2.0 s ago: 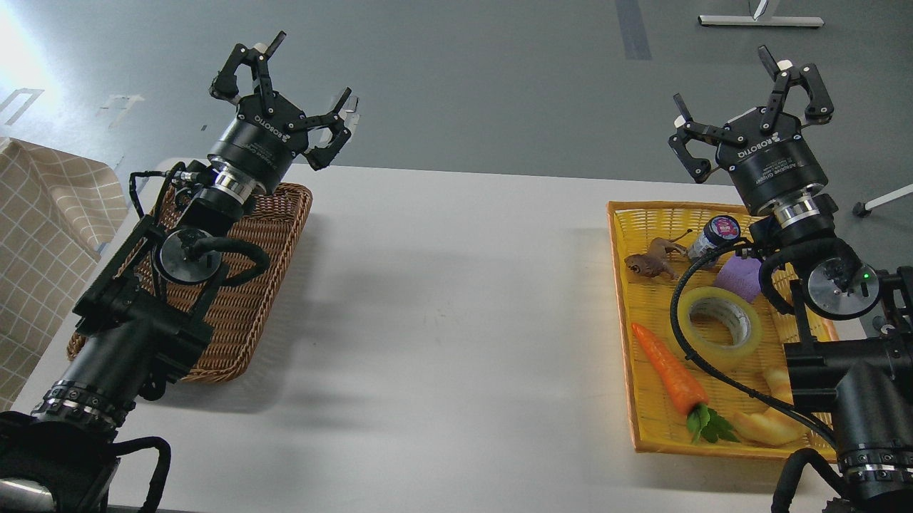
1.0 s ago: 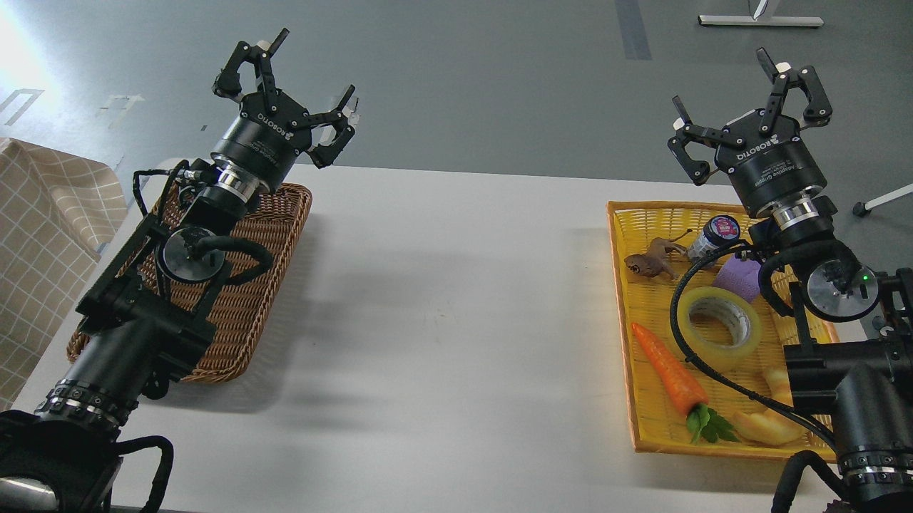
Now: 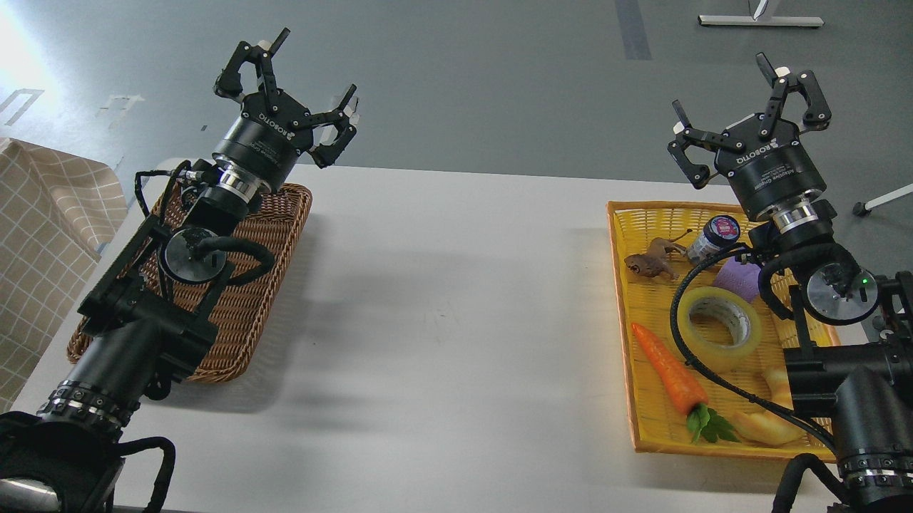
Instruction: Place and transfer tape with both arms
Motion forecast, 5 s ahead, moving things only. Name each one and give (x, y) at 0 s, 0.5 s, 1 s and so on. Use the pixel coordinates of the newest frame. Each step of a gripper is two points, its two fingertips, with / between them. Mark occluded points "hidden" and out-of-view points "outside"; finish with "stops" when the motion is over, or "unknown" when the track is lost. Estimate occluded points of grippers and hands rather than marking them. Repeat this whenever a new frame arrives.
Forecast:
robot's left gripper: (285, 33)/(346, 83) (285, 31)/(347, 81) (286, 30)/(348, 81) (288, 29)/(350, 79) (296, 31)/(359, 81) stops
robot's right gripper: (762, 55)/(683, 98) (764, 55)/(686, 97) (767, 53)/(688, 95) (772, 45)/(691, 88) (782, 32)/(701, 85) (772, 67)/(752, 132) (777, 115)/(803, 162) (773, 201)/(824, 227) (754, 266)/(812, 279) (755, 303)/(813, 312) (739, 308)/(792, 314)

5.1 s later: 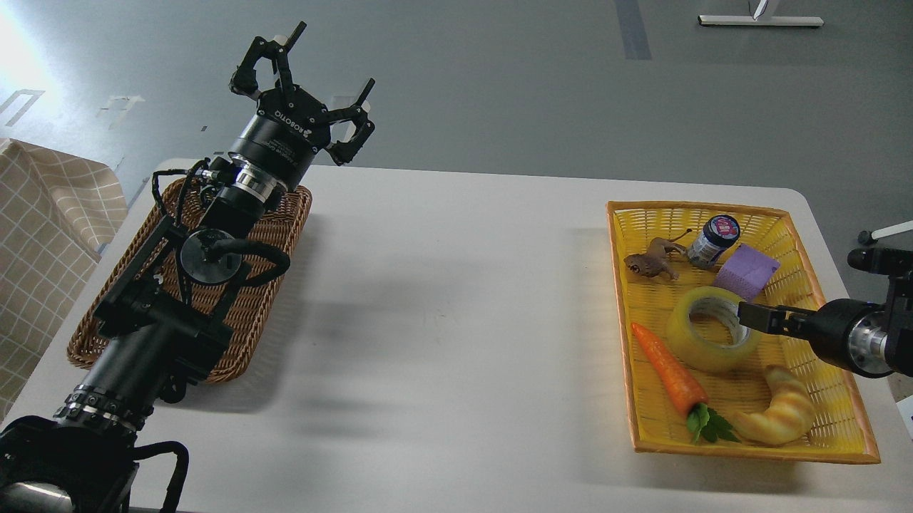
yellow tape roll: (715, 328) (715, 328) (715, 328) (712, 325) (727, 275) (740, 195) (609, 184) (541, 212) (484, 248) (447, 282) (465, 284)
robot's left gripper: (301, 27)/(365, 78) (301, 28)/(364, 78) (298, 28)/(362, 78) (301, 29)/(364, 79) (301, 29)/(365, 79) (314, 27)/(378, 77) (319, 26)/(382, 76) (326, 20)/(390, 71) (328, 17)/(393, 68) (330, 13)/(396, 64) (337, 12)/(403, 63)
robot's right gripper: (740, 310)/(789, 316) (736, 315)/(777, 322) (730, 318)/(759, 323) (736, 327)/(738, 328) (740, 297)/(740, 297) (783, 185)/(783, 185) (637, 175)/(637, 175) (567, 202)/(567, 202) (496, 242)/(496, 242) (471, 270)/(471, 270) (487, 272)/(487, 272)

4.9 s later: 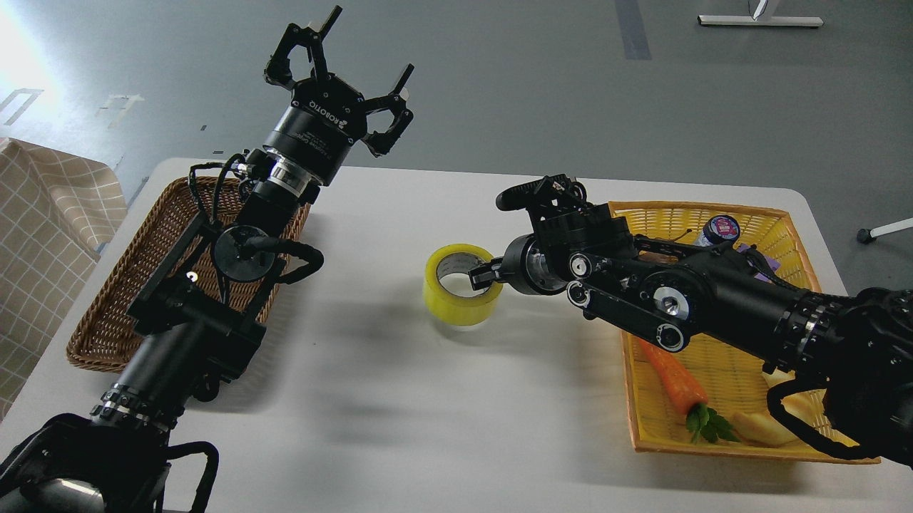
yellow tape roll: (462, 284) (476, 285) (481, 284) stops
robot's left gripper: (337, 12)/(403, 63) (336, 12)/(402, 64) (336, 12)/(403, 63) (336, 10)/(403, 62) (333, 12)/(399, 64) (342, 24)/(406, 76) (331, 22)/(394, 75) (321, 21)/(384, 74) (322, 21)/(385, 75) (319, 23)/(381, 78) (337, 25)/(389, 86)
robot's right gripper: (486, 273)/(486, 273) (501, 274)/(501, 274) (498, 275)/(512, 271) (481, 280)/(531, 269) (445, 245)/(499, 238) (548, 124)/(597, 143) (713, 4)/(716, 69) outside/(810, 6) outside/(816, 14) outside/(838, 27) (872, 74)/(778, 108)

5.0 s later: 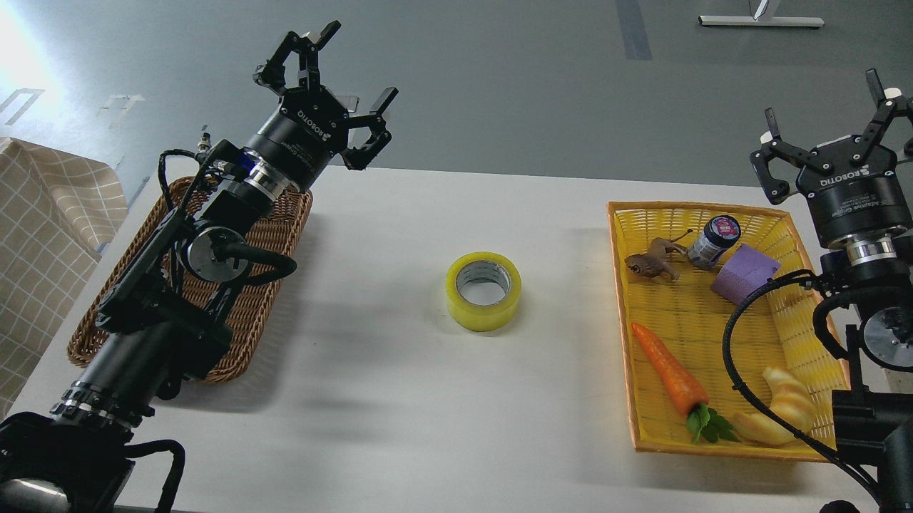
yellow tape roll: (482, 291) (482, 291) (482, 291) (482, 291) (482, 291) (482, 291) (482, 291) (482, 291) (482, 291) (482, 298) (474, 222)
robot's left gripper: (338, 25)/(389, 86) (371, 4)/(389, 71) (452, 110)/(416, 132) (495, 190)/(448, 165) (508, 241)/(464, 209) (505, 260)/(461, 229) (490, 270)/(447, 242) (472, 275)/(431, 251) (461, 275)/(446, 267) (464, 280)/(464, 280) (468, 212)/(468, 212)
robot's right gripper: (870, 76)/(777, 109) (820, 104)/(738, 140) (818, 109)/(735, 145) (820, 107)/(737, 143) (819, 103)/(735, 139) (817, 111)/(734, 146) (816, 118)/(733, 152) stops

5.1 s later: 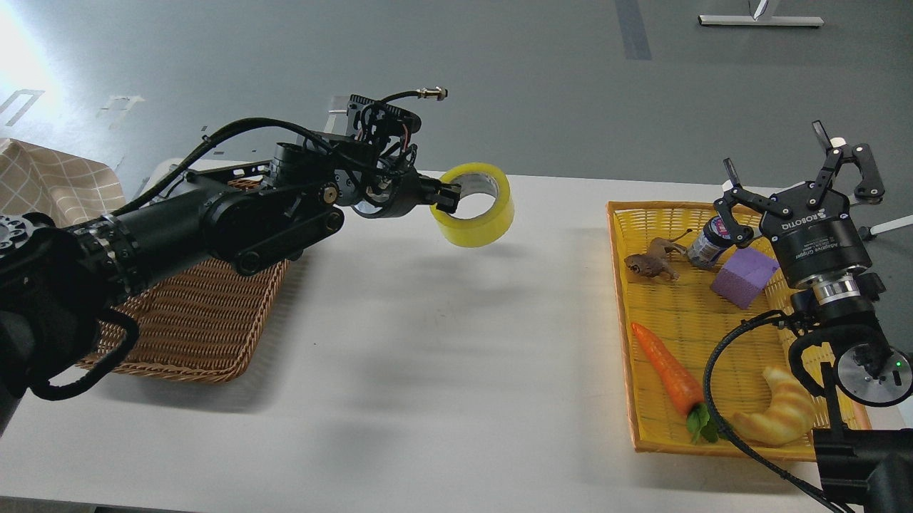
yellow tape roll: (472, 204) (384, 162) (291, 175) (219, 222) (212, 248) (208, 266) stops
robot's left gripper: (451, 189)/(451, 189) (359, 146)/(359, 146) (255, 164)/(255, 164) (192, 210)/(192, 210) (184, 249)/(184, 249) (182, 258)/(182, 258) (198, 260)/(162, 256) (208, 238)/(163, 233) (244, 122)/(199, 126) (322, 33)/(295, 79) outside/(388, 55)
robot's right gripper: (819, 123)/(736, 156) (820, 122)/(737, 156) (818, 124)/(735, 158) (812, 126)/(730, 159) (812, 127)/(730, 159) (811, 127)/(729, 159) (811, 128)/(730, 160) (811, 127)/(730, 160) (812, 127)/(730, 159) (819, 118)/(735, 152) (841, 89)/(753, 128)

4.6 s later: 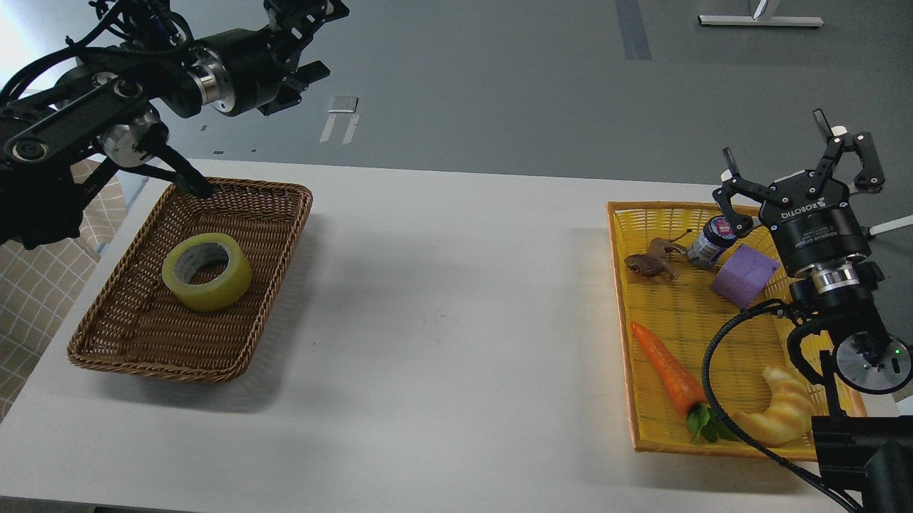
robot's left gripper: (343, 3)/(328, 62) outside/(409, 58) outside/(419, 36) outside/(410, 53) (329, 24)/(393, 83) stops
robot's right gripper: (820, 111)/(735, 145) (843, 78)/(754, 119) (839, 46)/(749, 91) (814, 17)/(727, 66) (785, 21)/(701, 71) (767, 29)/(685, 76) (759, 31)/(678, 78) (760, 28)/(678, 76) (759, 28)/(677, 76) (756, 29)/(674, 76) (736, 39)/(658, 87)

